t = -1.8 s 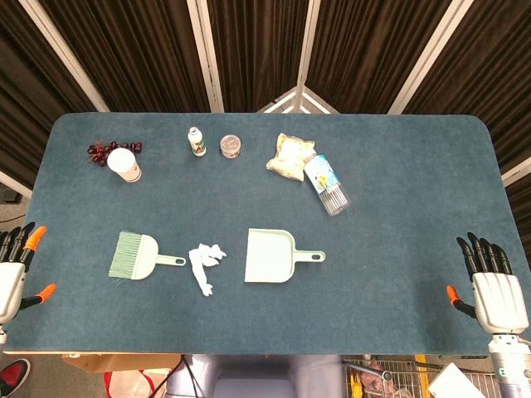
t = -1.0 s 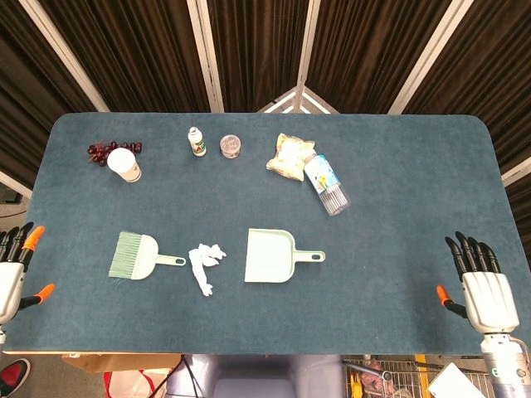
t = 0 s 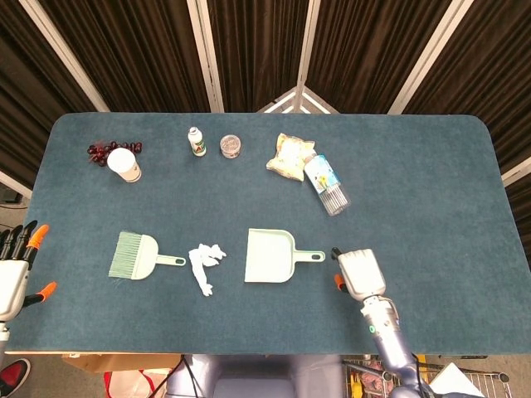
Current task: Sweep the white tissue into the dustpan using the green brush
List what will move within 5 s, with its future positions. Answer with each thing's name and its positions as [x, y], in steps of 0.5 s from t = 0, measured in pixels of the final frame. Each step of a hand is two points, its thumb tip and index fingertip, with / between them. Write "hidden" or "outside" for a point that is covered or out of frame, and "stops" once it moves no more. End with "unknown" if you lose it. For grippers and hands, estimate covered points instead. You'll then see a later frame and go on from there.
green brush: [141, 256] [141, 256] [141, 256] [141, 256] [141, 256] [141, 256] [141, 256] [141, 256] [142, 255] [150, 251] [165, 253]
left robot hand: [56, 283]/[47, 226] [54, 282]/[46, 224] [56, 282]/[49, 224] [61, 282]/[56, 226] [81, 273]/[82, 218] [118, 261]/[124, 226] [140, 261]/[150, 233] [155, 263]/[165, 240] [163, 265]/[172, 243] [170, 262]/[178, 243] [182, 264]/[187, 246]
right robot hand: [337, 276]/[334, 253] [315, 270]/[313, 248] [315, 266]/[312, 243] [316, 269]/[314, 250] [315, 262]/[312, 244] [315, 261]/[313, 243] [314, 262]/[311, 244] [313, 261]/[311, 243] [313, 261]/[311, 243] [314, 264]/[310, 245] [317, 269]/[311, 250]

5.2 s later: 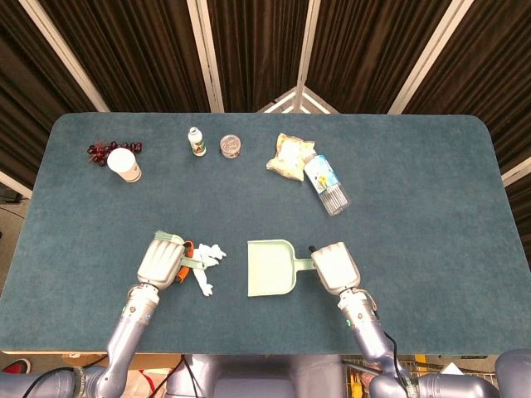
green brush: [173, 255] [197, 260] [223, 268] [246, 265] [276, 263] [281, 258] [271, 246] [256, 244] [236, 247] [237, 254] [257, 260]
long white tissue: [200, 271] [202, 272] [213, 279] hidden hidden hidden [249, 268] [248, 267] [247, 266] [249, 267] [259, 268]
crumpled white tissue: [212, 255] [213, 255] [231, 261] [252, 261] [282, 261] [281, 262] [278, 261] [280, 260] [280, 260] [279, 263] [283, 265]
left robot hand: [187, 267]/[191, 249] [211, 271]/[213, 256] [236, 280]/[239, 265] [256, 279]/[259, 264] [282, 278]/[286, 263] [284, 276]/[288, 260] [269, 265]/[273, 248] [252, 252]/[255, 241] [236, 253]/[238, 244] [237, 258]/[239, 250] [260, 264]/[261, 256]

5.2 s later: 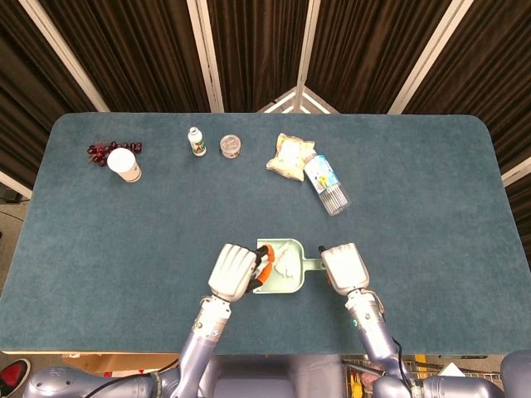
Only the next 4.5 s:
green brush: [267, 261] [281, 262] [282, 255] [270, 245] [245, 231] [225, 232] [188, 236] [164, 241] [173, 253] [173, 253]
long white tissue: [265, 268] [274, 267] stops
left robot hand: [270, 265]/[272, 258] [283, 266]/[285, 258] [283, 262]/[284, 254] [269, 251]/[271, 243] [245, 237]/[246, 229] [228, 238]/[232, 230] [201, 242]/[212, 233] [174, 246]/[191, 228] [162, 262]/[187, 221] [138, 298]/[154, 245]
right robot hand: [328, 274]/[322, 250] [328, 273]/[322, 250] [330, 273]/[324, 250] [331, 273]/[323, 245] [334, 274]/[321, 232] [337, 271]/[325, 230] [337, 268]/[324, 226] [336, 264]/[324, 224] [344, 266]/[332, 226] [370, 270]/[357, 230]

